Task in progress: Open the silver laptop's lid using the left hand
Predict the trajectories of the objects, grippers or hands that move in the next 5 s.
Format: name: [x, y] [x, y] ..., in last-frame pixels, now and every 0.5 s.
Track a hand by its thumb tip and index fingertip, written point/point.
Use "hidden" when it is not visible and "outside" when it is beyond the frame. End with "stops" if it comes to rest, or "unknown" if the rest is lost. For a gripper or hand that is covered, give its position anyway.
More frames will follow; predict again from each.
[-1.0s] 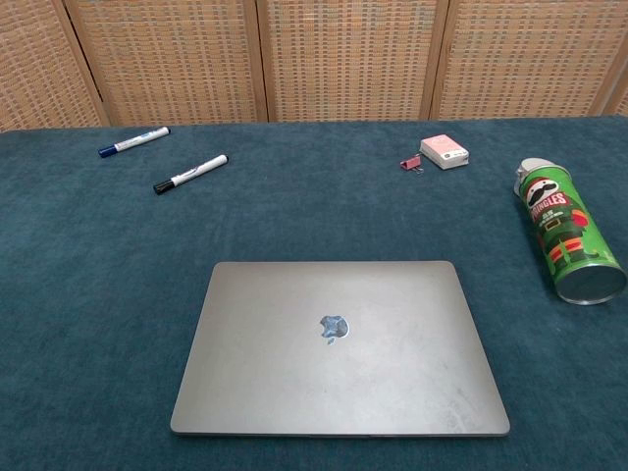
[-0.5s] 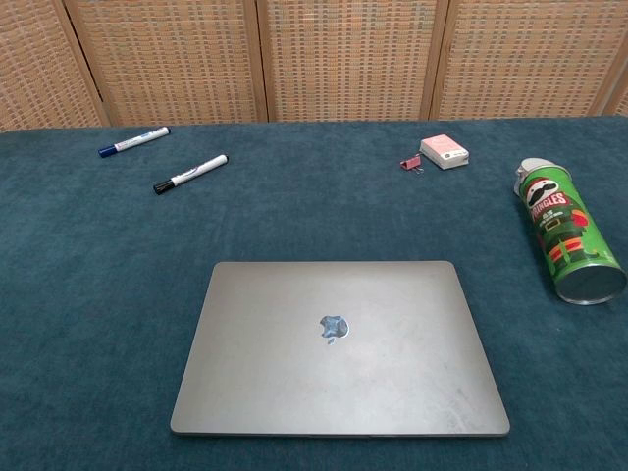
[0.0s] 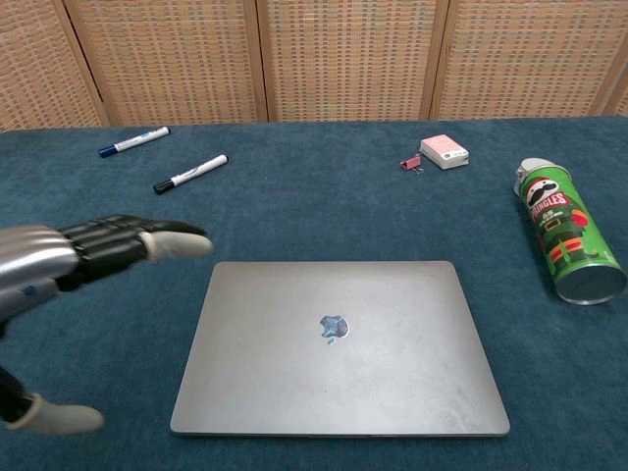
silver laptop: [339, 348] [339, 348] [339, 348] [339, 348] [341, 343] [347, 327] [351, 307] [351, 288] [348, 285] [345, 283] [343, 278]
left robot hand: [101, 420]/[211, 246] [281, 468]/[418, 337] [316, 455]/[449, 346] [329, 454]/[457, 355] [339, 441]/[456, 348] [353, 400]/[451, 324] [362, 331]/[443, 263] [363, 244]/[431, 171] [354, 227]/[418, 151] [348, 222]/[410, 147] [341, 210]/[400, 135]
right robot hand: outside outside outside outside outside outside outside outside [575, 300]/[502, 287] [525, 323]/[458, 318] [515, 334]/[452, 337]

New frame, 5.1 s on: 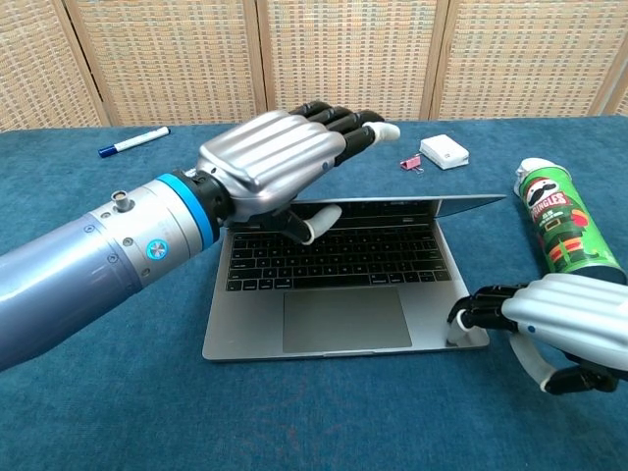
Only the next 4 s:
silver laptop: [342, 277] [342, 244] [339, 219] stops
left robot hand: [339, 208]/[398, 132] [302, 154]/[355, 79] [255, 108]/[294, 36] [249, 97]/[284, 30] [257, 97]/[291, 34] [247, 79]/[283, 7] outside outside outside
right robot hand: [513, 337]/[450, 340] [515, 335]/[454, 340] [515, 334]/[455, 339] [520, 328]/[461, 334] [519, 323]/[459, 330] [535, 290]/[469, 293] [574, 195]/[495, 191] outside outside

